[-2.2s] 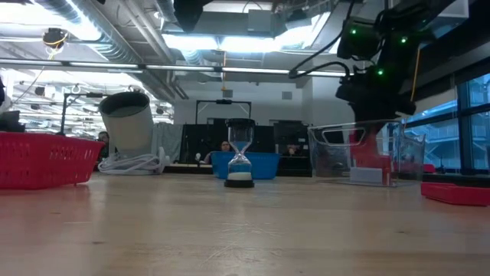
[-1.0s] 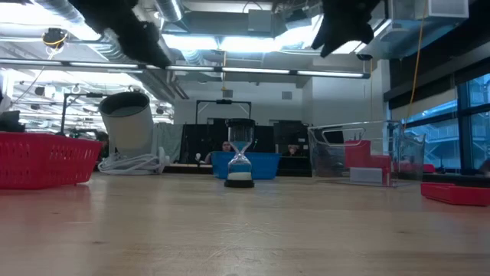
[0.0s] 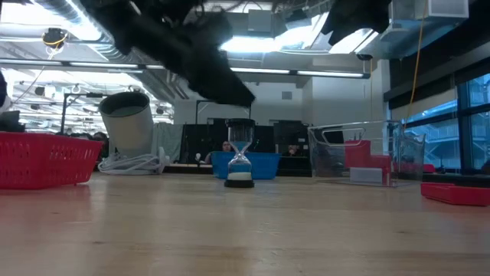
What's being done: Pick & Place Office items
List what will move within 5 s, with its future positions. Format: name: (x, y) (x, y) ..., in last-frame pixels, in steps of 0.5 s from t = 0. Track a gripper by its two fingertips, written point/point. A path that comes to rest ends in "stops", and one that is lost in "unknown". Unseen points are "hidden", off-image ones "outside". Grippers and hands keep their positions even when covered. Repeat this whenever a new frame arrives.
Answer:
hourglass with white sand: (240, 153) (240, 153) (240, 153) (240, 120) (236, 110) (227, 146) (228, 149) (230, 152) stops
robot's left gripper: (249, 105)/(253, 99) (250, 121)/(254, 120) (245, 131)/(248, 128) (251, 109)/(254, 102) (231, 98)/(242, 94) (225, 132)/(236, 129) (221, 138)/(233, 137) (228, 117)/(242, 113) (238, 39)/(240, 17) (240, 9)/outside (240, 10)/outside
robot's right gripper: (321, 29)/(329, 39) (322, 29)/(329, 40) (322, 29)/(329, 39) (322, 29)/(329, 40) (322, 29)/(330, 40) (322, 29)/(329, 40) (322, 29)/(329, 40) (324, 29)/(330, 40) (385, 30)/(393, 50) outside outside

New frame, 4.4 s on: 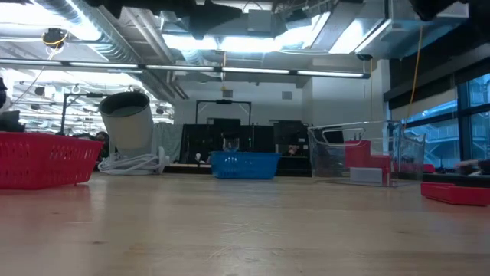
hourglass with blue sand: hidden hidden hidden hidden hidden hidden hidden hidden (330, 134) (301, 146) (290, 152)
robot's left gripper: (240, 11)/outside (240, 9)/outside (240, 9)/outside (240, 9)/outside (239, 7)/outside (239, 4)/outside (238, 4)/outside (238, 5)/outside (234, 18)/outside (233, 20)/outside (230, 28)/outside
robot's right gripper: outside outside outside outside outside outside outside (448, 55)/(464, 69) (333, 126)/(347, 131) (297, 120)/(307, 121) (293, 137)/(302, 136)

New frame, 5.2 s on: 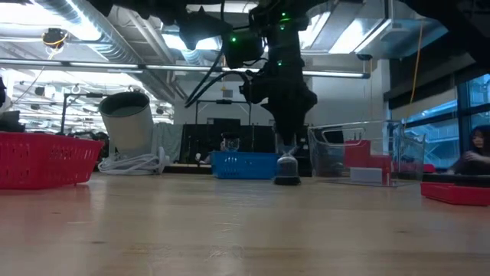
robot's left gripper: (230, 28)/outside (226, 22)/outside (243, 57)/(241, 46) (273, 89)/(281, 86) (280, 119)/(292, 113) (289, 130)/(302, 124) (291, 124)/(303, 118) (287, 130)/(299, 123) (288, 128)/(299, 123) (288, 122)/(299, 114) (281, 127)/(294, 121)
robot's right gripper: (288, 140)/(298, 138) (281, 105)/(291, 107) outside/(326, 6) outside stops

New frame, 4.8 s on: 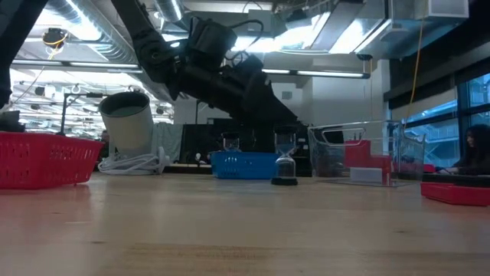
hourglass with blue sand: (285, 154) (286, 155) (286, 155) (286, 155) (286, 155) (287, 151) (280, 132) (251, 130) (252, 143) (251, 149) (253, 152)
robot's left gripper: (283, 126)/(295, 118) (282, 130)/(294, 121) (286, 125)/(297, 114) (283, 137)/(294, 129) (286, 133)/(296, 126) (288, 132)/(294, 127) (276, 104)/(286, 98) (249, 117)/(260, 113) (249, 129)/(261, 126) stops

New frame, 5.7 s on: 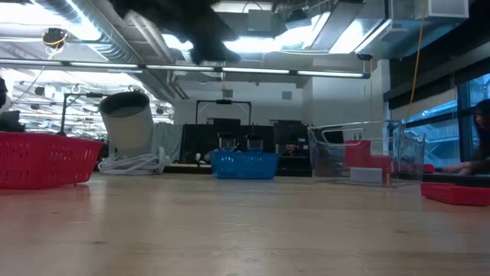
robot's left gripper: (238, 59)/(237, 41) (76, 37)/outside outside outside outside outside outside outside outside outside outside

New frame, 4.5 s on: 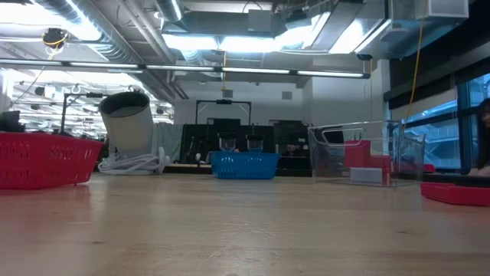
hourglass with dark sand: hidden hidden hidden (83, 38) (204, 64) (236, 94) (242, 121) (242, 133) (242, 133) (241, 125) (241, 134)
robot's left gripper: outside outside outside (90, 30)/(73, 15) (205, 58)/(214, 59) (233, 95)/(242, 93) (241, 121)/(252, 121) (238, 131)/(248, 131) (239, 129)/(249, 130) (238, 123)/(250, 121) (235, 133)/(249, 130)

